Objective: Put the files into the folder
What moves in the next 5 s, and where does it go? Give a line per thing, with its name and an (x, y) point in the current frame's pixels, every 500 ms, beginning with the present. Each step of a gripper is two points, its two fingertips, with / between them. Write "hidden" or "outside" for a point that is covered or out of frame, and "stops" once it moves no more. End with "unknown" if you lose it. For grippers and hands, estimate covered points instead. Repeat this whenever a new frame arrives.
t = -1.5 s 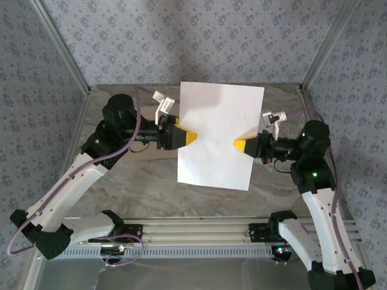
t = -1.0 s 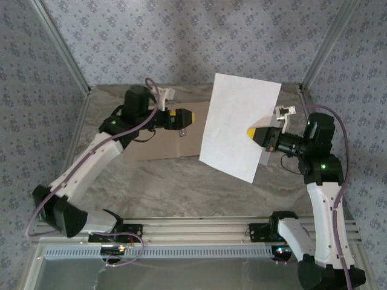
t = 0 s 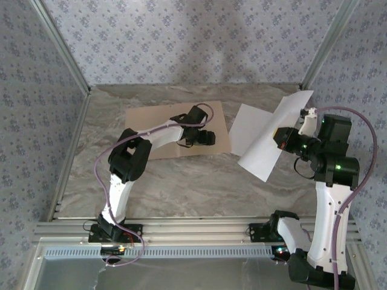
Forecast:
white paper sheet: (274, 137) (275, 137) (276, 137) (277, 136) (273, 130) (255, 127) (223, 125) (198, 126) (190, 131) (190, 134) (189, 135)
tan folder with metal clip: (175, 130) (182, 138) (189, 145) (192, 149) stops
robot's left gripper: (198, 143)/(212, 142) (199, 152)/(212, 152) (206, 164)/(220, 163) (217, 166)/(230, 163) (206, 158)/(219, 156) (155, 158)/(168, 153) (148, 169)/(161, 163) (150, 175)/(162, 167) (140, 163)/(152, 155) stops
robot's right gripper: (275, 133)/(275, 133) (276, 133)/(277, 133) (277, 133)/(278, 133) (278, 131)/(278, 132) (275, 125)/(275, 125) (260, 117)/(260, 117) (222, 116)/(222, 116) (195, 122)/(195, 122) (189, 129)/(189, 129) (193, 132)/(193, 132) (194, 131)/(194, 131)

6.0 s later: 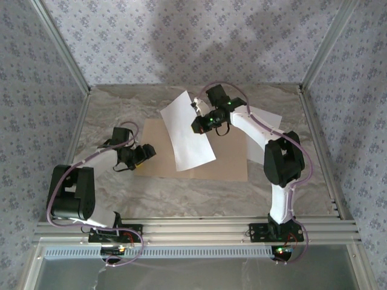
white paper sheet: (187, 132) (185, 133) (184, 134) (183, 134) (181, 135) (177, 135) (174, 136) (173, 137) (170, 138) (169, 140) (167, 142)
robot's right gripper: (193, 130)/(193, 130) (192, 130)/(193, 129) (192, 133)/(192, 133) (191, 133)/(191, 133) (189, 133)/(189, 133) (185, 134)/(185, 134) (183, 135)/(183, 135) (181, 135)/(181, 135) (178, 136)/(178, 136) (176, 136)/(176, 136) (176, 140)/(176, 140)

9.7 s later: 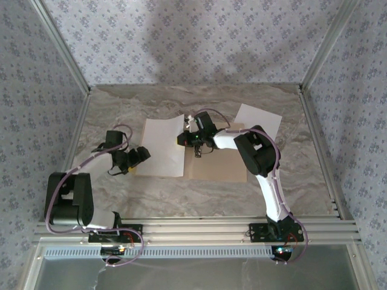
robot's left gripper: (135, 166)/(148, 157) (133, 173)/(146, 164) stops

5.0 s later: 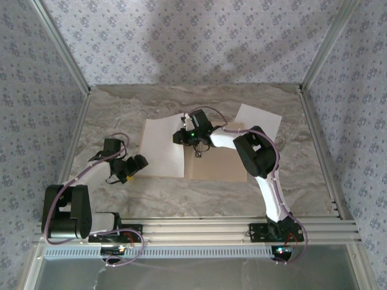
robot's left gripper: (134, 175)/(146, 165) (134, 175)/(146, 166) (134, 175)/(145, 166) (134, 175)/(145, 166) (133, 173)/(145, 164) (132, 154)/(147, 148) (166, 146)/(182, 148) (169, 149)/(182, 153) stops
robot's right gripper: (173, 140)/(175, 141) (173, 143)/(173, 143) (172, 144)/(172, 144) (172, 144)/(173, 144) (169, 143)/(174, 144) (183, 132)/(193, 134) (211, 155)/(220, 157) stops

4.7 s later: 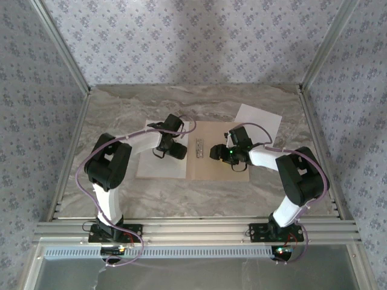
robot's left gripper: (168, 150)/(181, 155) (166, 149)/(180, 154) (167, 151)/(181, 155) (171, 139)/(186, 142) (185, 146)/(198, 148) (191, 156)/(199, 157) (193, 156)/(197, 157) (195, 157)/(197, 157) (195, 157)/(197, 157) stops
robot's right gripper: (211, 155)/(220, 158) (210, 155)/(220, 158) (209, 156)/(219, 159) (210, 155)/(219, 158) (216, 155)/(225, 159) stops

